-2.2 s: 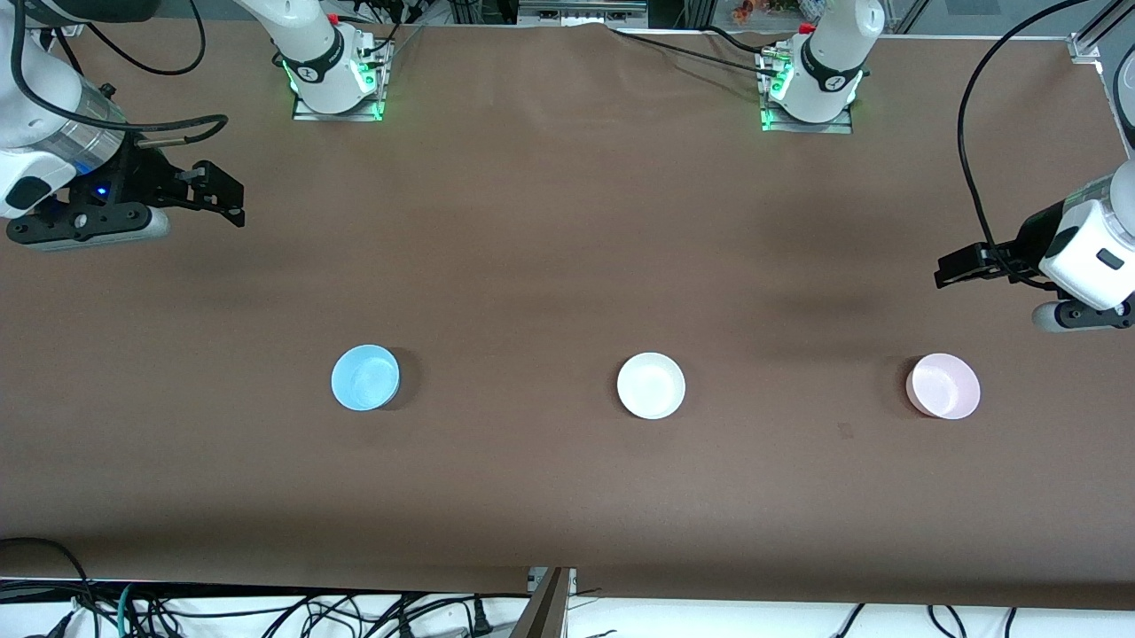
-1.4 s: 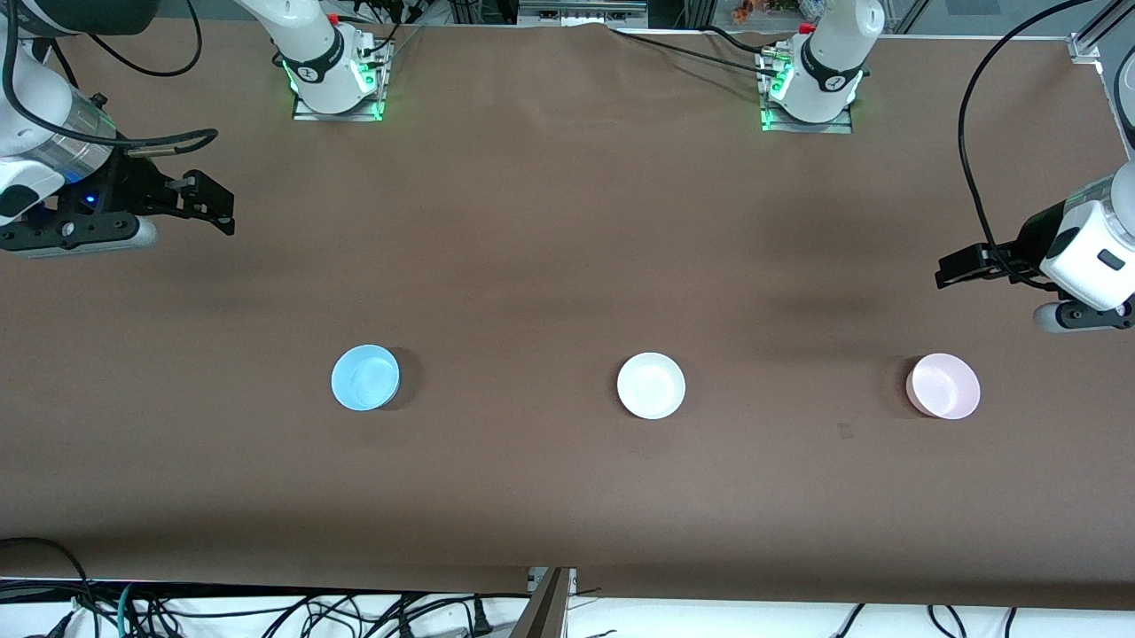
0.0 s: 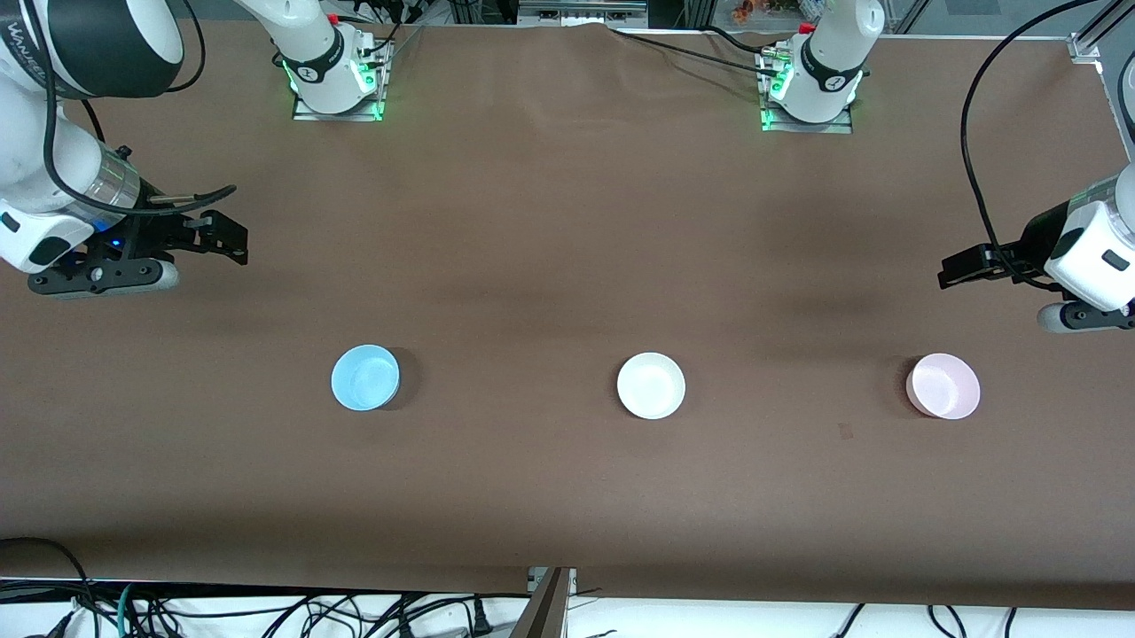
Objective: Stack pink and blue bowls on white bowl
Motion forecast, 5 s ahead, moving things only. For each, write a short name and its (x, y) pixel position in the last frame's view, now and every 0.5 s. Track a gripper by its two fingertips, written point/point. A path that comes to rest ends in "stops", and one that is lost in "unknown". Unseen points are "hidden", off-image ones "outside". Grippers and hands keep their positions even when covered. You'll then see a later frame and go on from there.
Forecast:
blue bowl: (365, 378) (365, 378) (365, 378) (365, 378) (365, 378) (390, 376) (451, 373) (515, 369) (493, 384) (448, 392) (438, 391)
pink bowl: (944, 386) (944, 386) (944, 386) (944, 386) (944, 386) (944, 386) (944, 386) (944, 386) (942, 386) (932, 388) (849, 387)
robot's left gripper: (942, 281)/(1009, 275) (942, 282)/(1009, 276) (947, 287)/(1013, 280) (949, 290)/(1015, 283) (977, 294)/(1041, 282) (1010, 322)/(1065, 319) (979, 360)/(1024, 360) (958, 377)/(997, 376) (957, 383)/(979, 382) (965, 386)/(965, 385) (899, 402)/(899, 402)
robot's right gripper: (175, 266)/(242, 260) (174, 267)/(242, 260) (224, 311)/(284, 304) (304, 371)/(353, 365) (322, 373)/(350, 370) (338, 374)/(344, 374) (387, 374)/(388, 374) (488, 359)/(489, 360) (470, 376)/(471, 377) (412, 387)/(412, 387) (405, 387)/(406, 387)

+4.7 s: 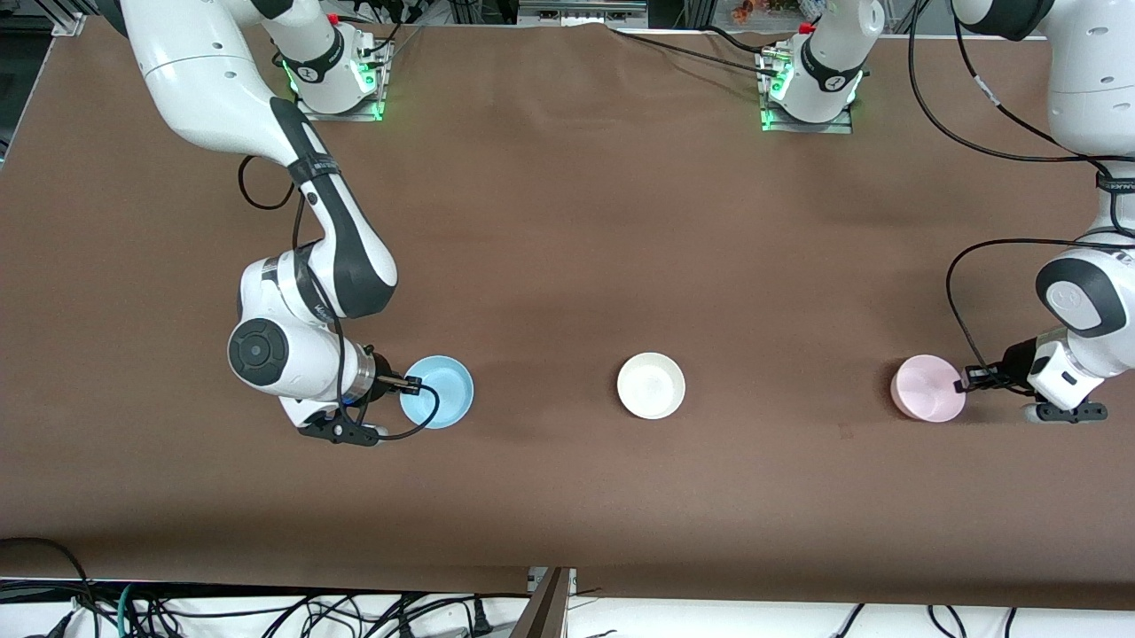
blue bowl: (436, 392) (439, 391) (443, 390) (453, 388) (459, 388) (459, 392) (459, 393) (459, 393) (474, 389) (548, 383) (635, 377)
pink bowl: (928, 388) (812, 386) (703, 379) (671, 370) (653, 367) (654, 381) stops
robot's left gripper: (957, 389)/(958, 389) (849, 399)/(850, 399) (729, 378)/(730, 377) (684, 367)/(686, 367) (678, 366)/(680, 366) (681, 378)/(682, 378) (691, 382)/(692, 382) (688, 380)/(692, 380) (709, 387)/(746, 382) (908, 367)/(959, 353) (969, 294)/(1035, 287)
robot's right gripper: (405, 387)/(406, 387) (405, 387)/(406, 387) (411, 385)/(412, 386) (425, 380)/(426, 380) (427, 381)/(428, 382) (427, 386)/(428, 386) (427, 387)/(428, 387) (427, 387)/(428, 387) (435, 384)/(436, 384) (533, 362)/(534, 363) (617, 361)/(618, 361)

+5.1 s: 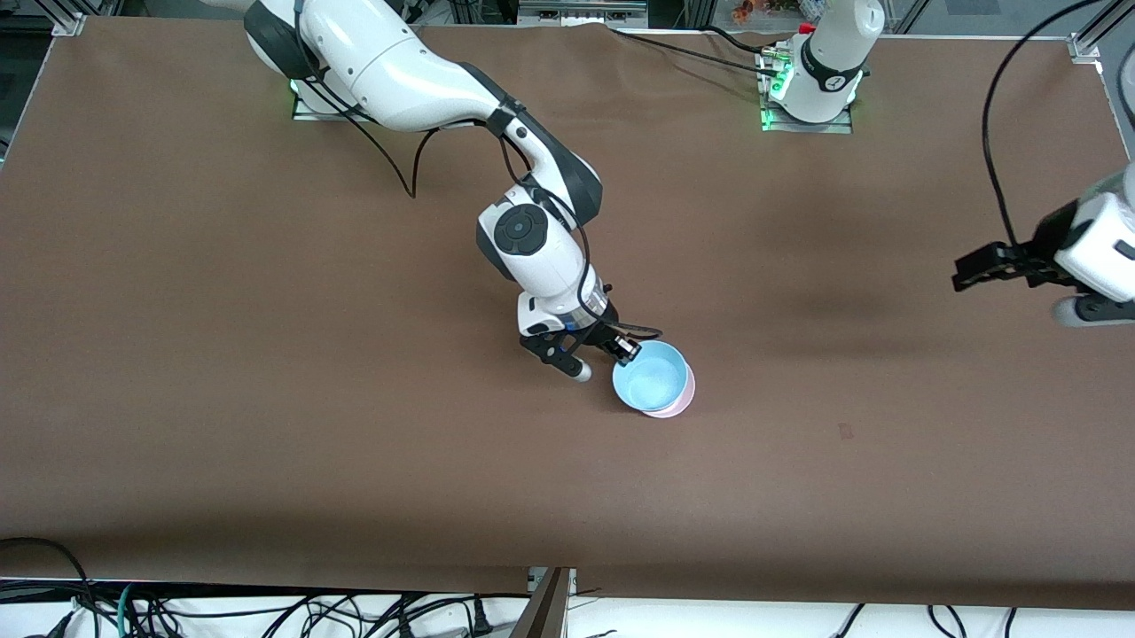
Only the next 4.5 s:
robot's right gripper: (623, 361)/(624, 362) (636, 357)/(637, 358) (634, 361)/(635, 362) (633, 361)/(634, 361) (630, 356)/(630, 357) (622, 353)/(623, 354) (620, 352)/(620, 352) (611, 349)/(628, 357) (607, 347)/(635, 359) (464, 353)/(516, 372)

